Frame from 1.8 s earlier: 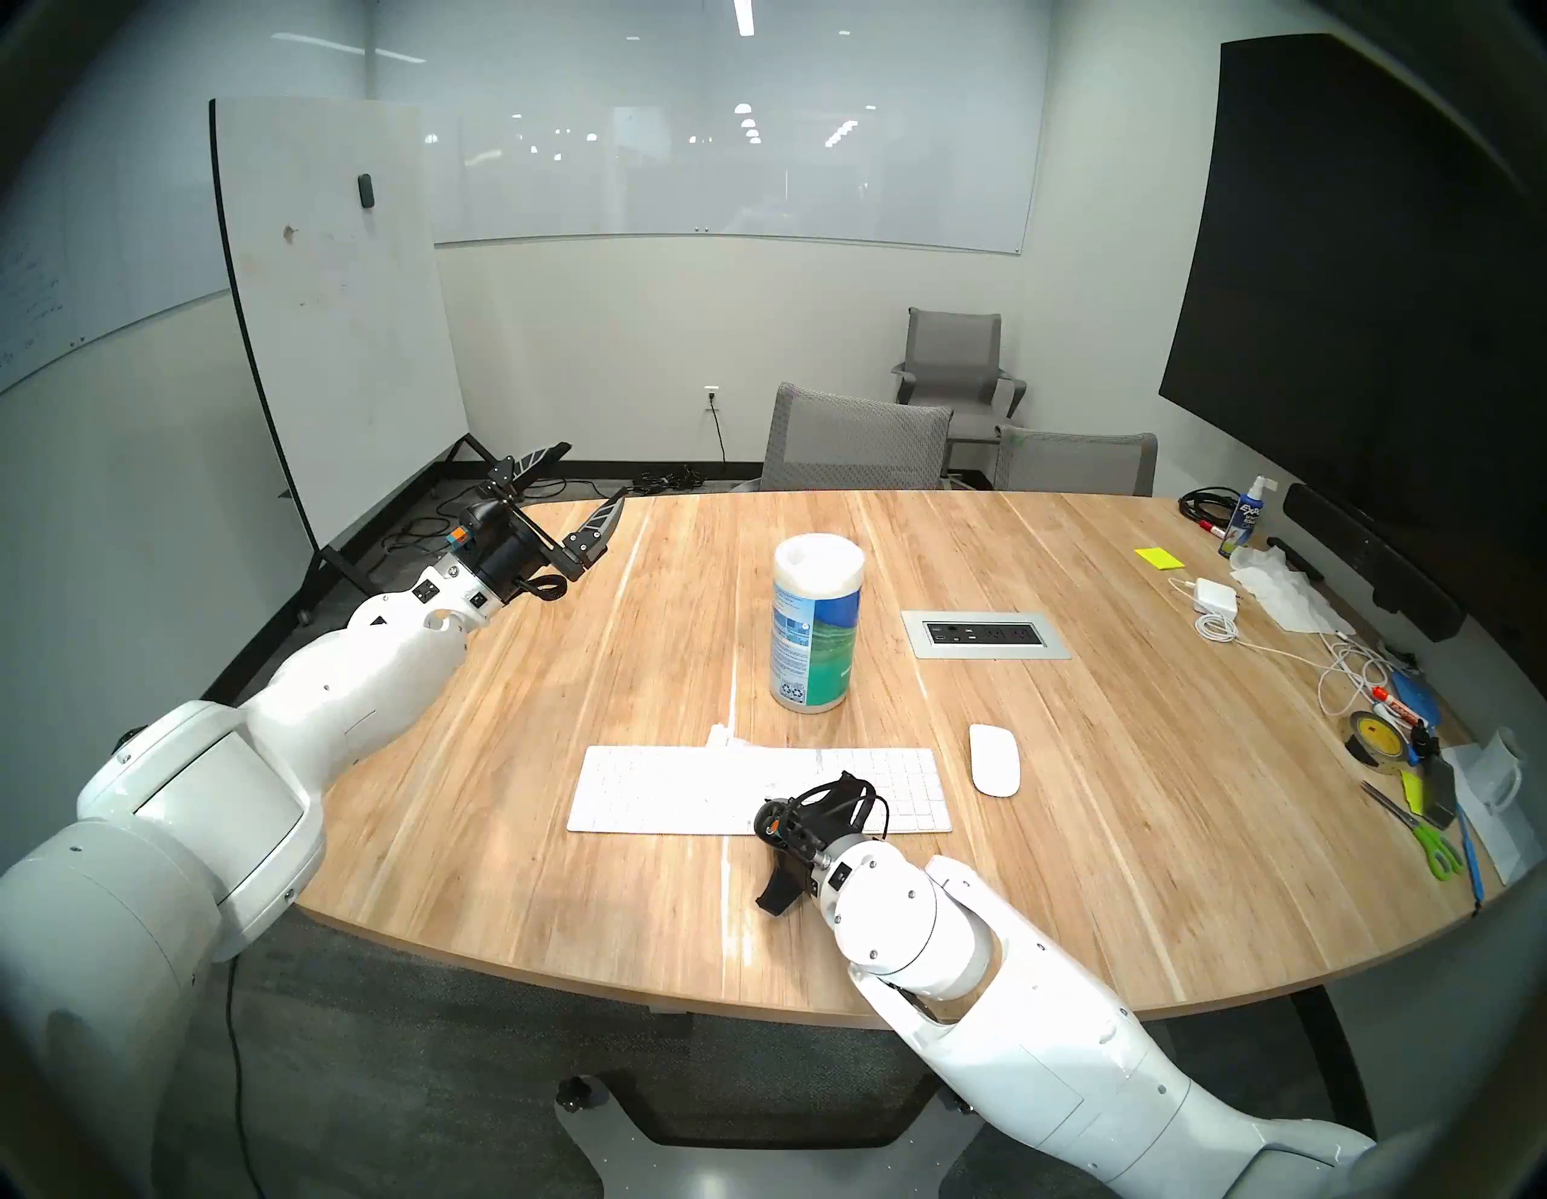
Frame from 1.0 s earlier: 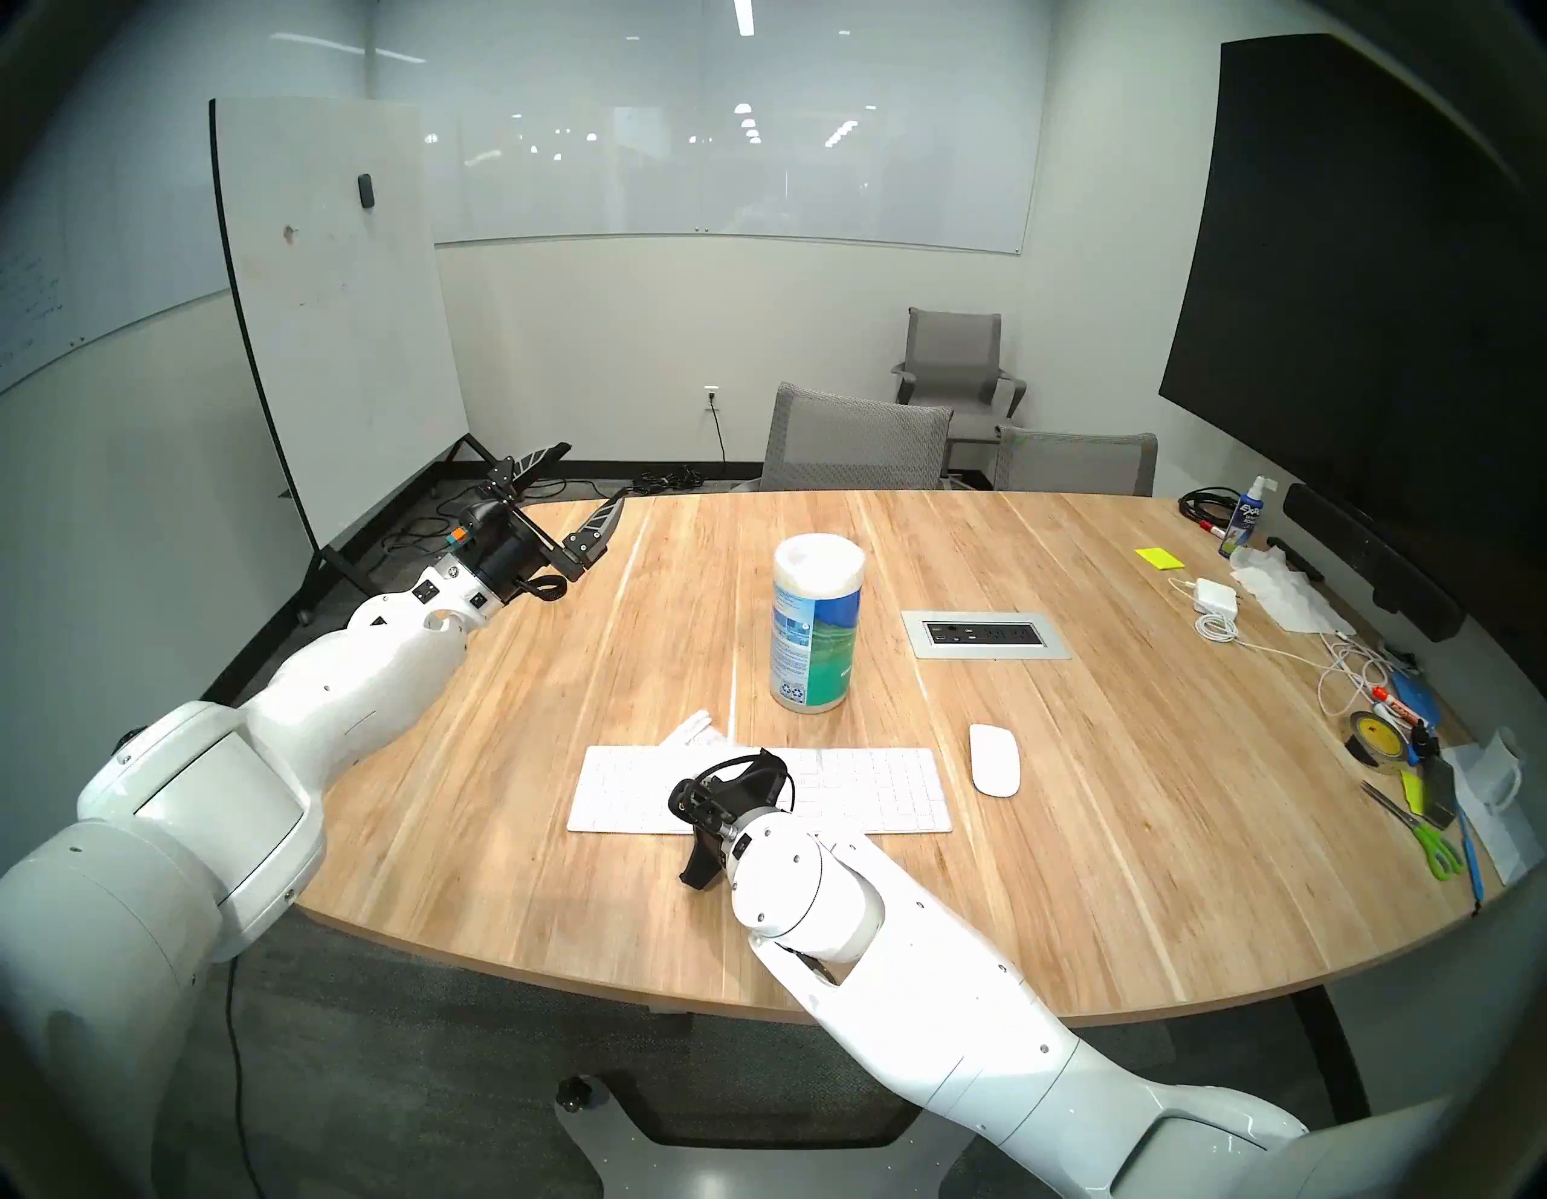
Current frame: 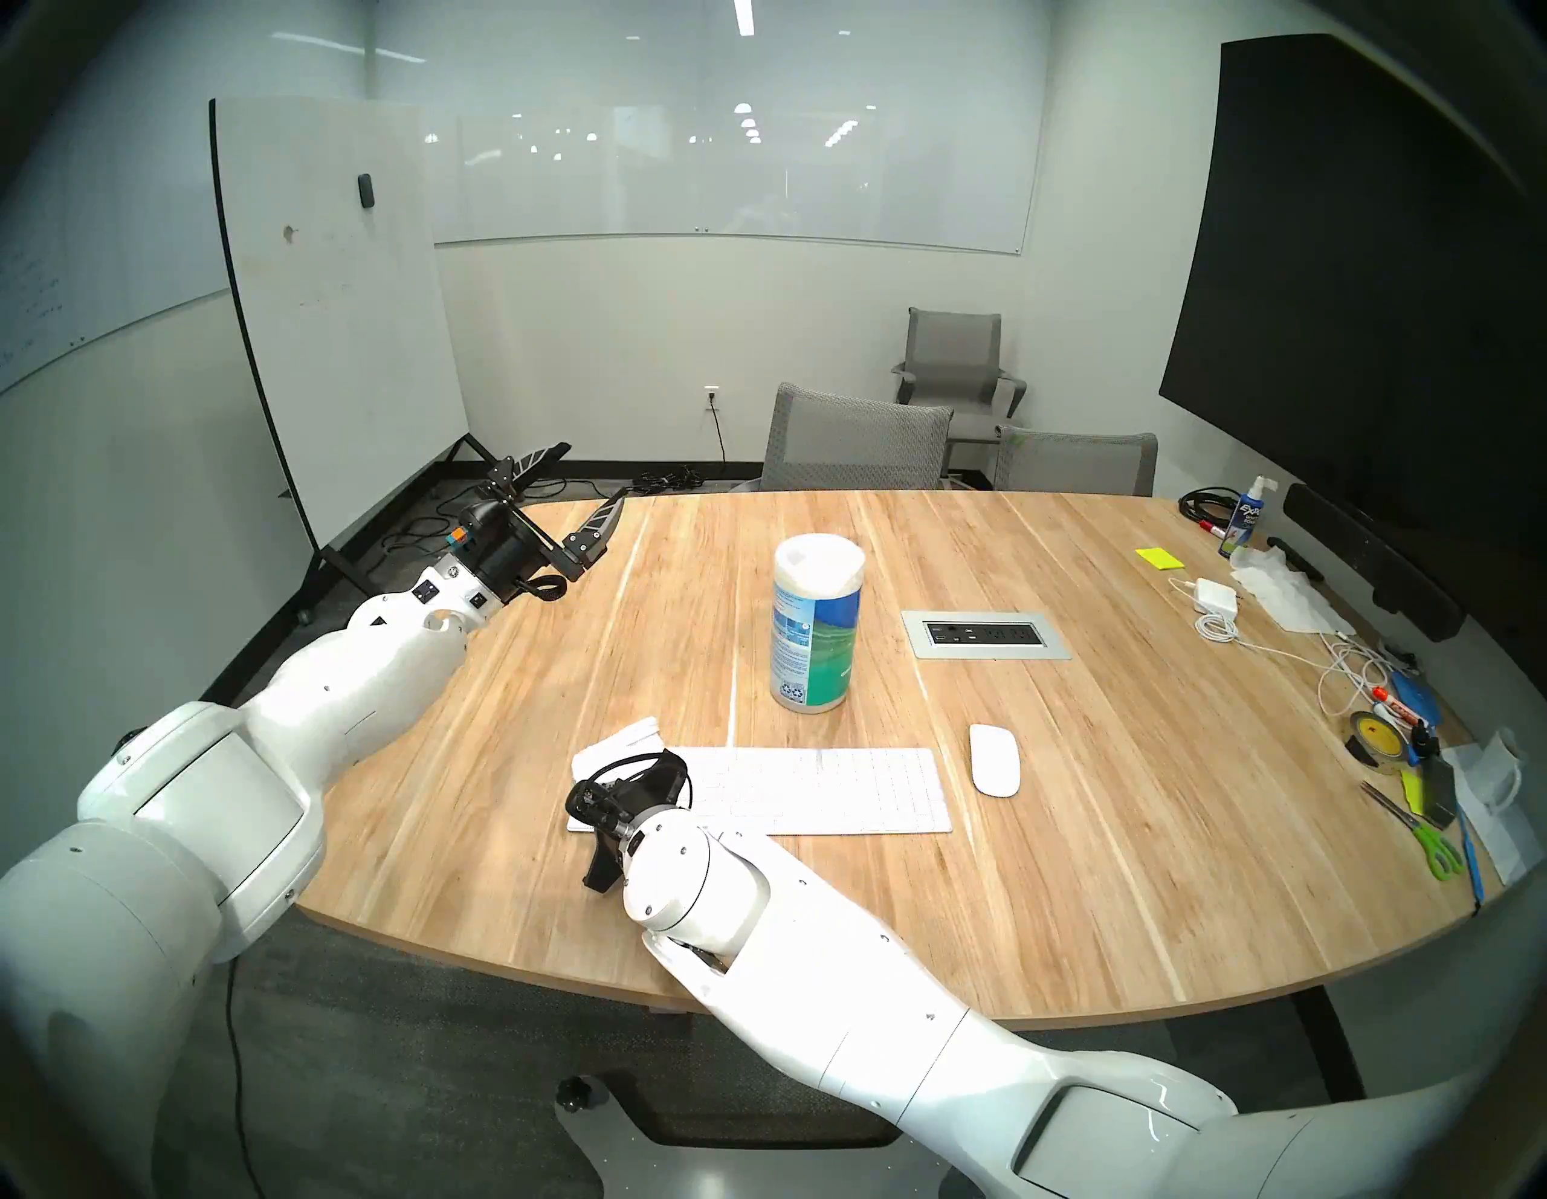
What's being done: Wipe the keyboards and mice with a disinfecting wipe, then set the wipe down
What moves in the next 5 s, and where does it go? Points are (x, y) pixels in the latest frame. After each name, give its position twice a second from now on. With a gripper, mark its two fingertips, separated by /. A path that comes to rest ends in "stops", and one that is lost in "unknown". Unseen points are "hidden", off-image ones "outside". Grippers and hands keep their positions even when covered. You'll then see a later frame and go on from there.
white disinfecting wipe: (619, 754) (649, 756) (679, 758) (714, 760) (766, 766) (816, 774) (854, 779) (868, 778) (876, 773) (894, 768) (914, 764)
robot's right gripper: (605, 790)/(604, 792) (627, 767)/(625, 770) (687, 767)/(686, 769) (745, 773)/(743, 775) (804, 782)/(803, 784) (859, 792)/(857, 794) (905, 804)/(903, 806) (922, 791)/(920, 793) (929, 779)/(927, 781) (945, 775)/(942, 776) (966, 758)/(964, 759)

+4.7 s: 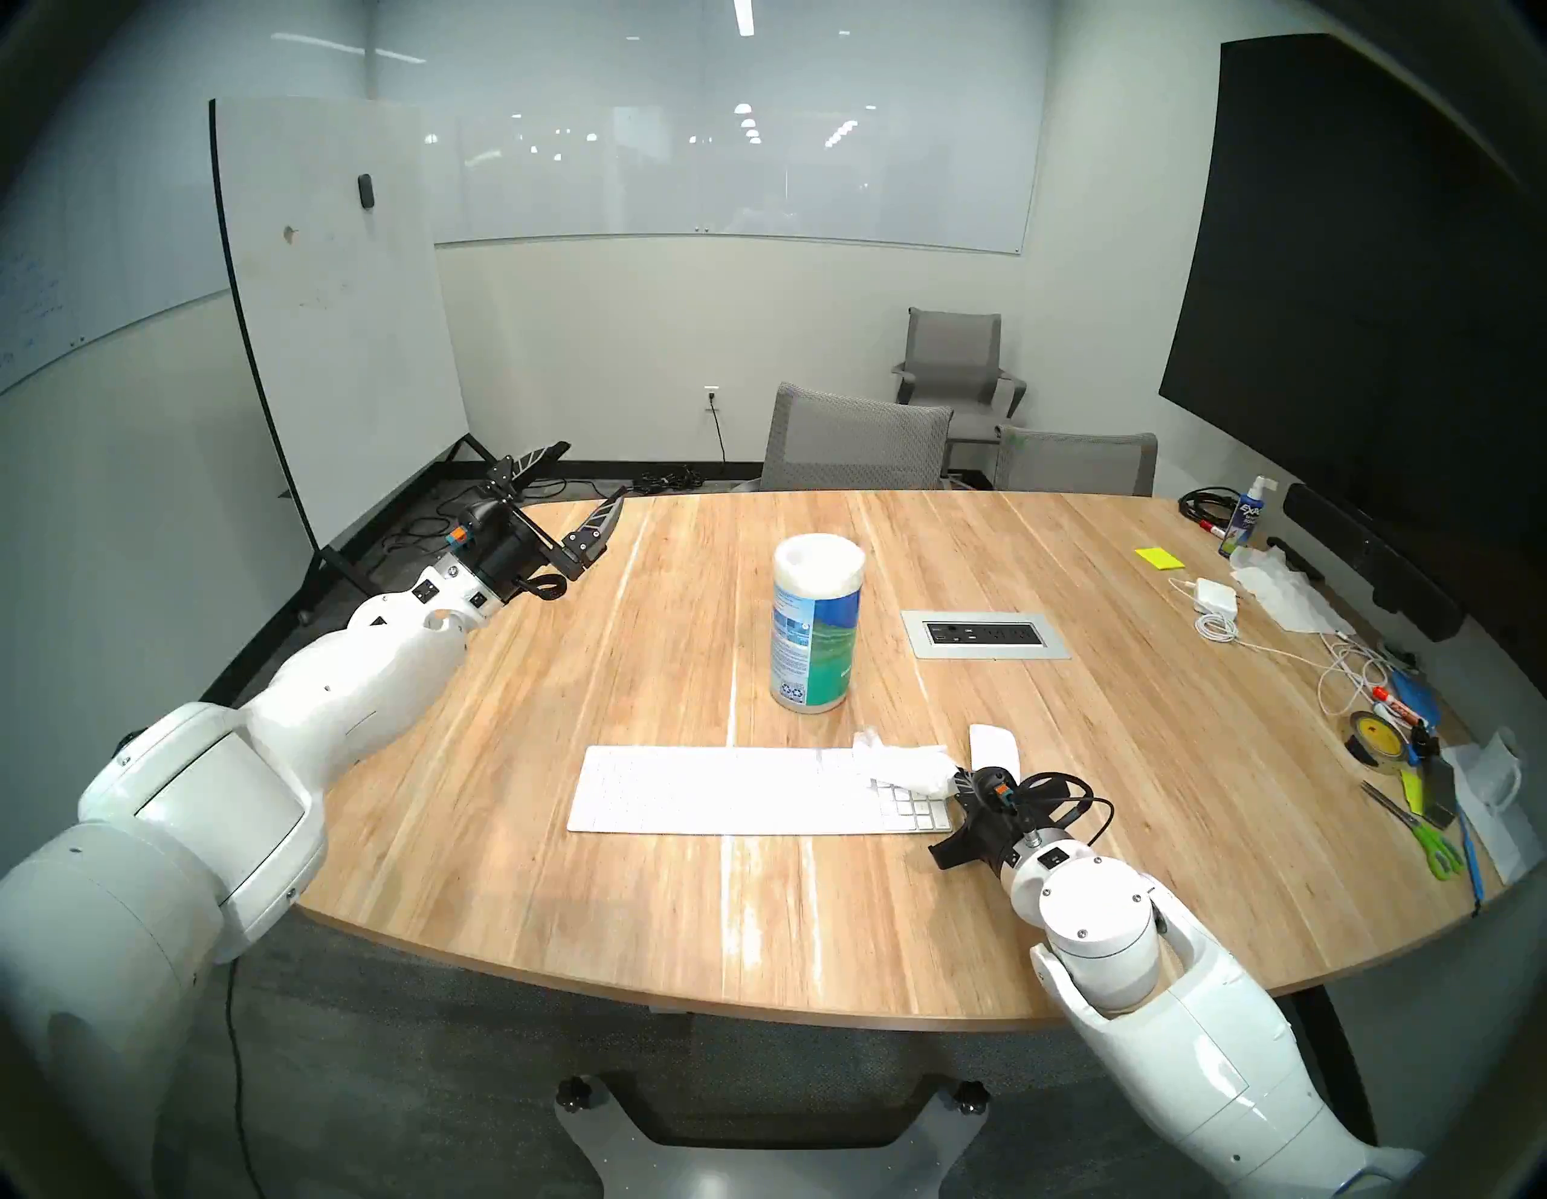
white disinfecting wipe: (904, 766) (921, 762) (938, 758) (957, 751) (977, 741) (985, 747) (982, 757) (976, 761) (984, 765) (998, 782) (987, 780)
robot's right gripper: (955, 771)/(953, 773) (972, 749)/(970, 750) (998, 743)/(996, 744) (1014, 740)/(1012, 741) (1038, 728)/(1036, 729) (1048, 743)/(1046, 744) (1047, 767)/(1045, 768) (1040, 776)/(1038, 777) (1040, 779)/(1038, 780) (1069, 802)/(1066, 803) (1031, 816)/(1029, 817)

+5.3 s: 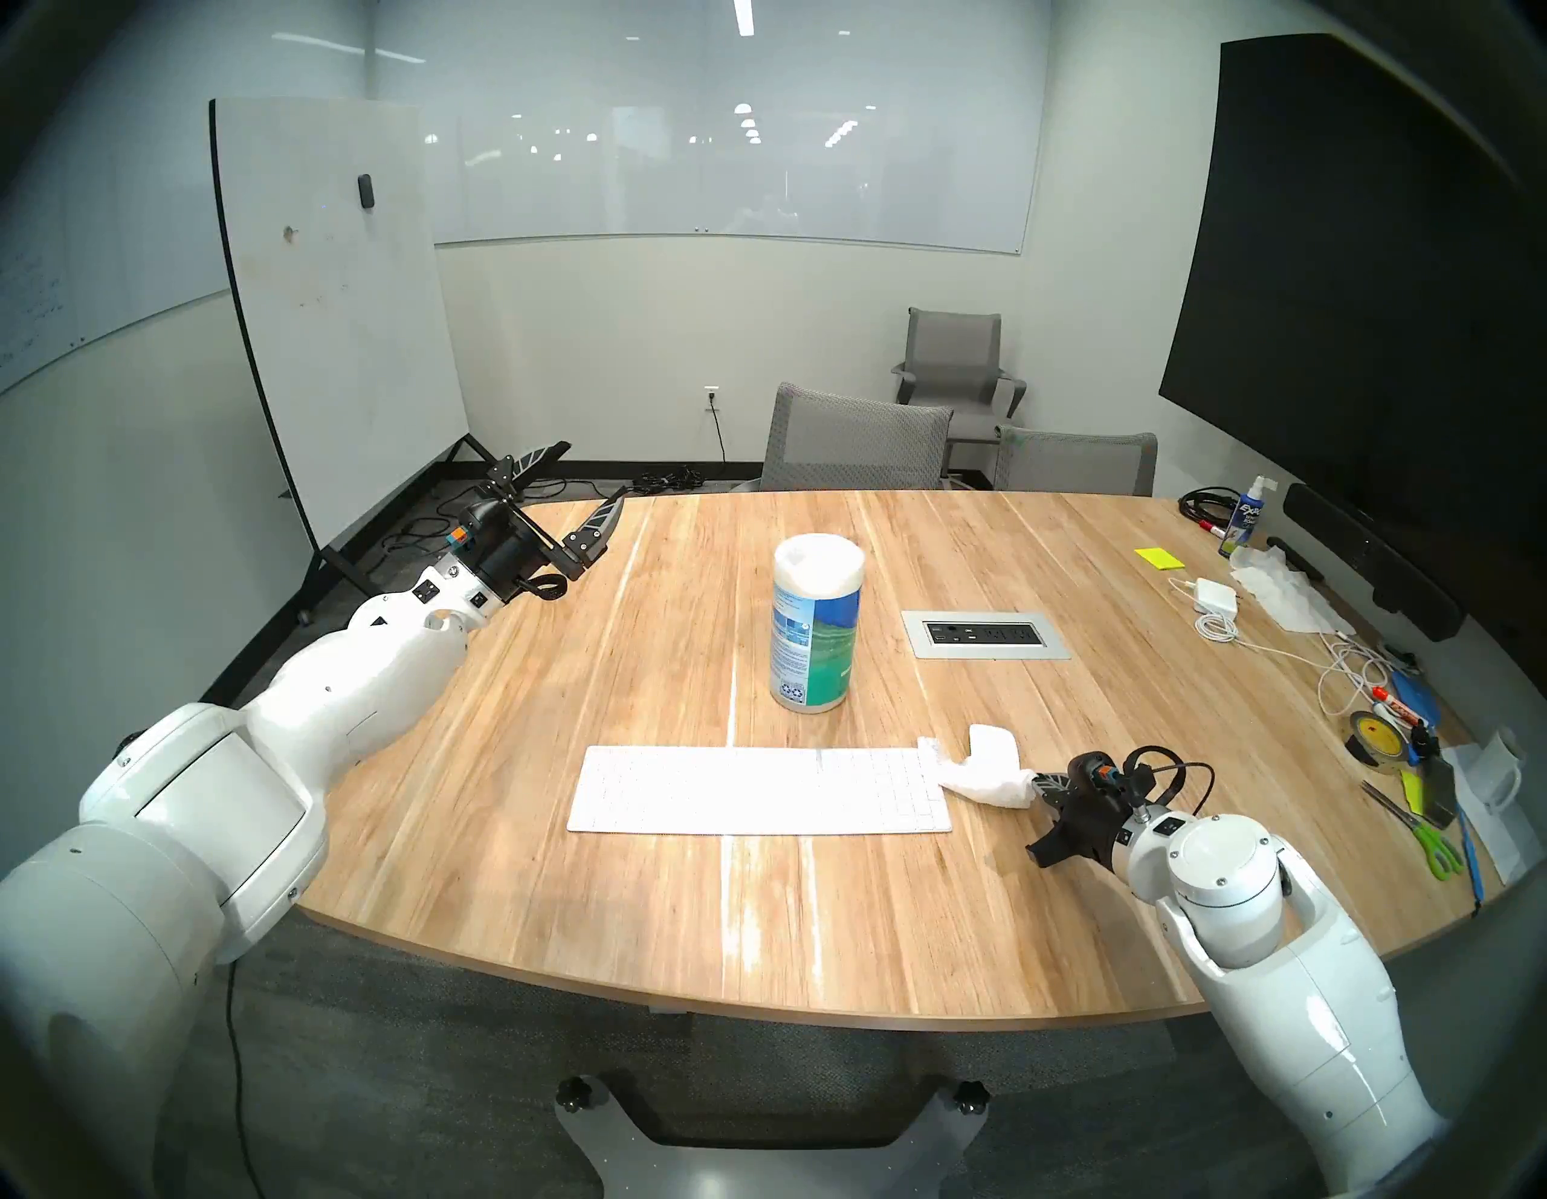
robot's right gripper: (1030, 782)/(1028, 783) (1025, 762)/(1023, 763) (1004, 770)/(1002, 771) (997, 764)/(995, 765) (995, 752)/(994, 753) (988, 746)/(986, 747) (992, 738)/(990, 739) (1002, 732)/(1000, 733) (1012, 751)/(1010, 752) stops

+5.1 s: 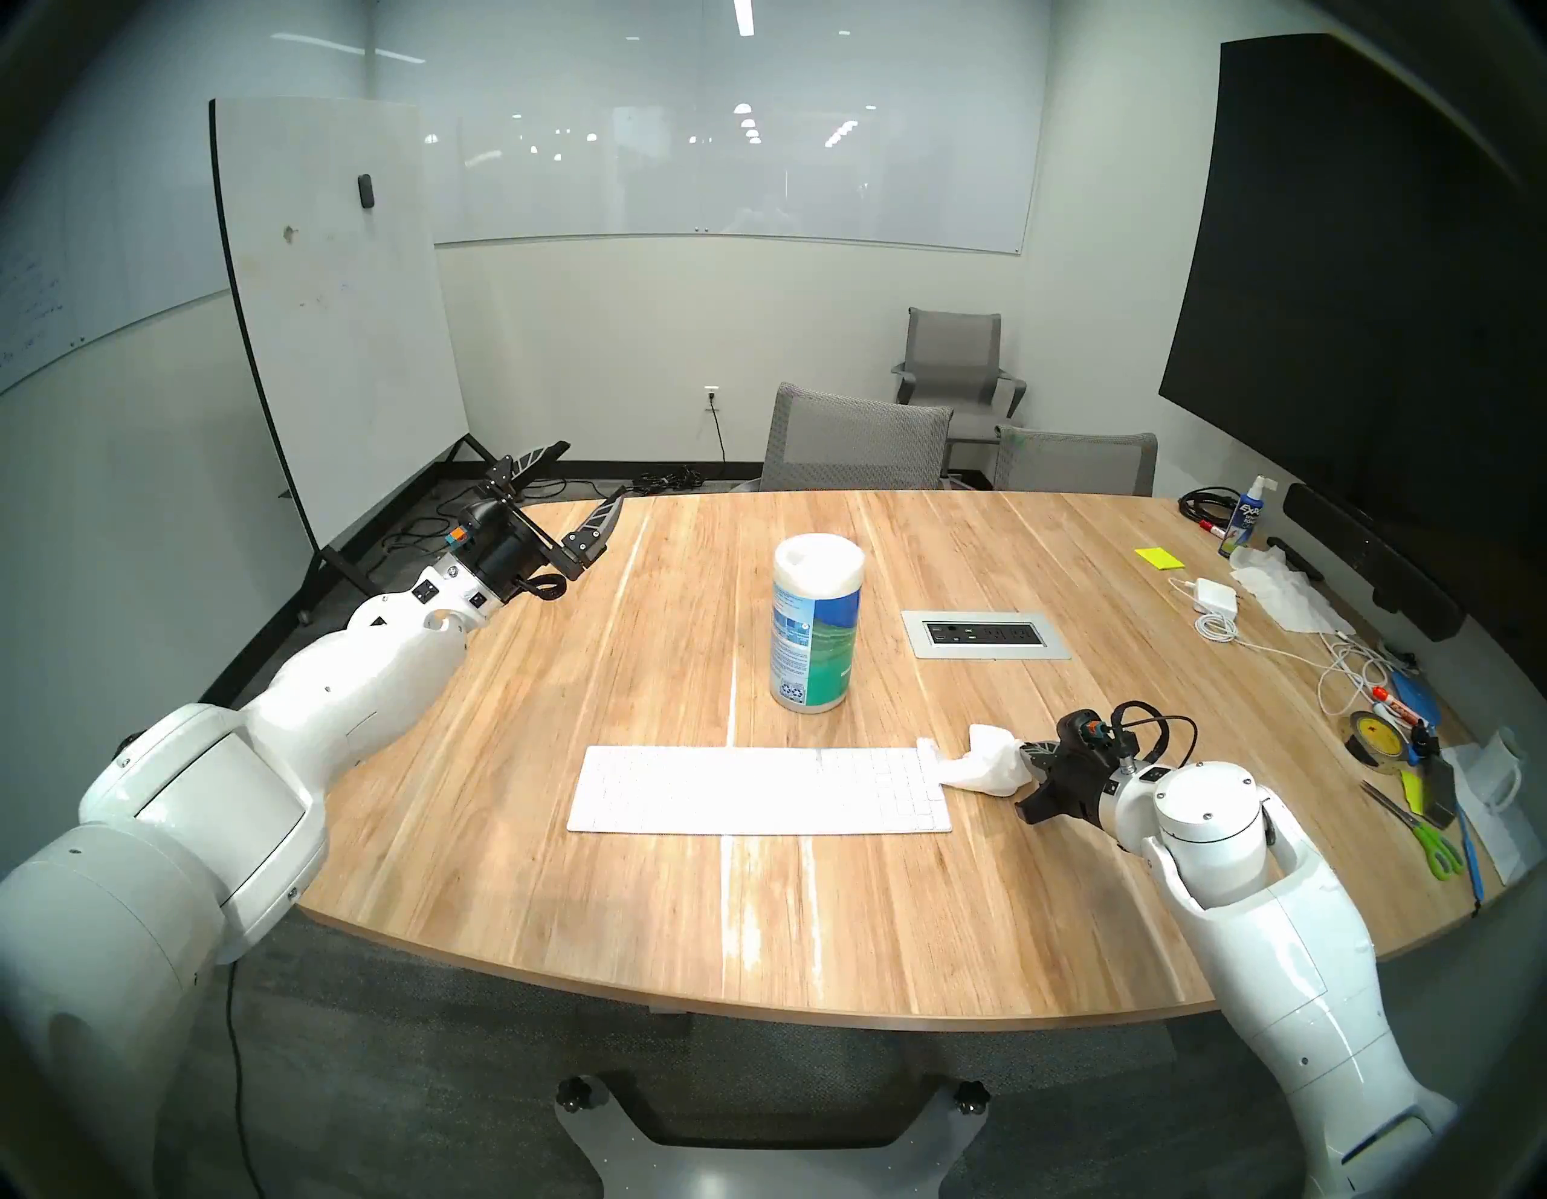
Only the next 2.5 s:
white disinfecting wipe: (979, 764) (990, 738) (1028, 707) (1075, 692) (1096, 671) (1116, 651)
robot's right gripper: (1021, 748)/(1019, 750) (1035, 709)/(1033, 710) (1080, 664)/(1077, 665) (1124, 642)/(1121, 642) (1141, 610)/(1139, 610) (1158, 594)/(1156, 595)

